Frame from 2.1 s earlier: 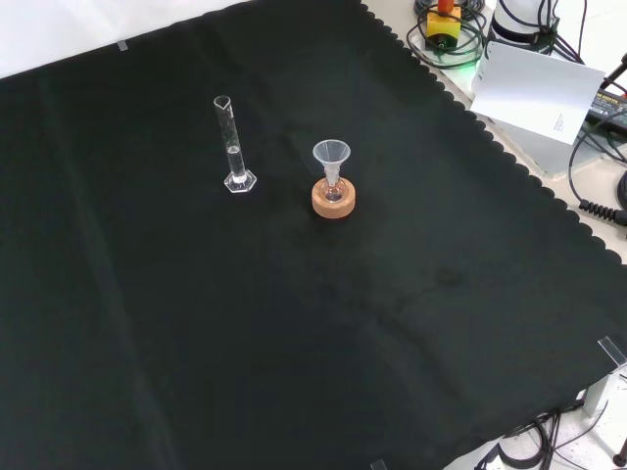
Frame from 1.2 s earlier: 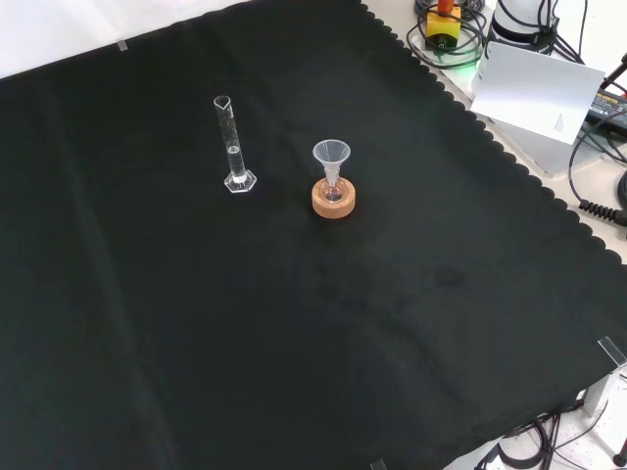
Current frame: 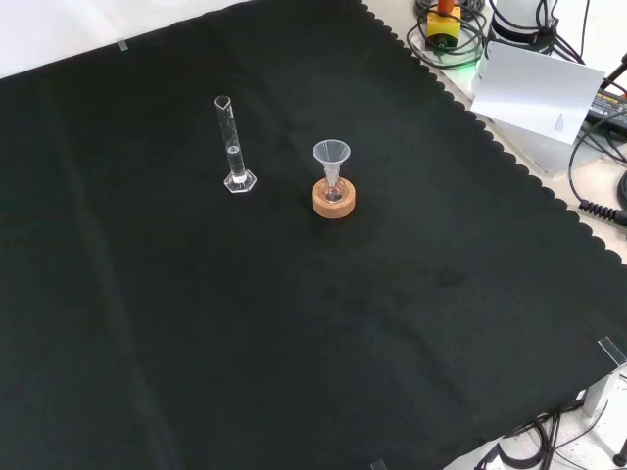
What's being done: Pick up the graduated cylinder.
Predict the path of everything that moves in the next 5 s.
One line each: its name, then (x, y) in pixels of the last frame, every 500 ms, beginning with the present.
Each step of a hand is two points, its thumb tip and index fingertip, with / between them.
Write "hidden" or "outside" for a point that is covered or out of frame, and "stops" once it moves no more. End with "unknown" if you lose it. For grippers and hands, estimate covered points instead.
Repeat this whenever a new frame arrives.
white and black robot hand: outside outside (245, 42)/(184, 34) (240, 38)/(178, 26) outside outside (256, 94)/(193, 87) (256, 106)/(195, 100) (257, 118)/(197, 114) (257, 128)/(199, 127) (257, 135)/(200, 133)

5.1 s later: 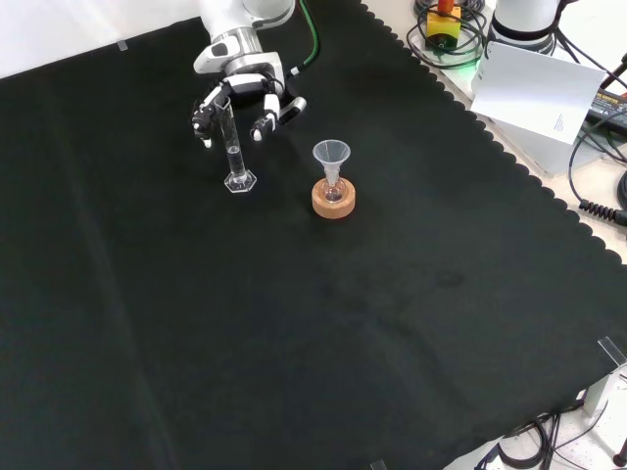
glass graduated cylinder: (232, 146) (232, 146) (232, 146) (232, 146) (232, 146) (232, 146) (232, 146) (233, 144) (233, 142) (234, 137) (240, 120)
white and black robot hand: (257, 136)/(200, 134) (255, 140)/(201, 139) (253, 144)/(203, 143) (251, 146)/(204, 145) (250, 146)/(205, 145) (248, 146)/(206, 146) (247, 146)/(207, 146) (245, 145)/(210, 146) (243, 144)/(212, 147) (243, 140)/(216, 143) (251, 124)/(223, 127)

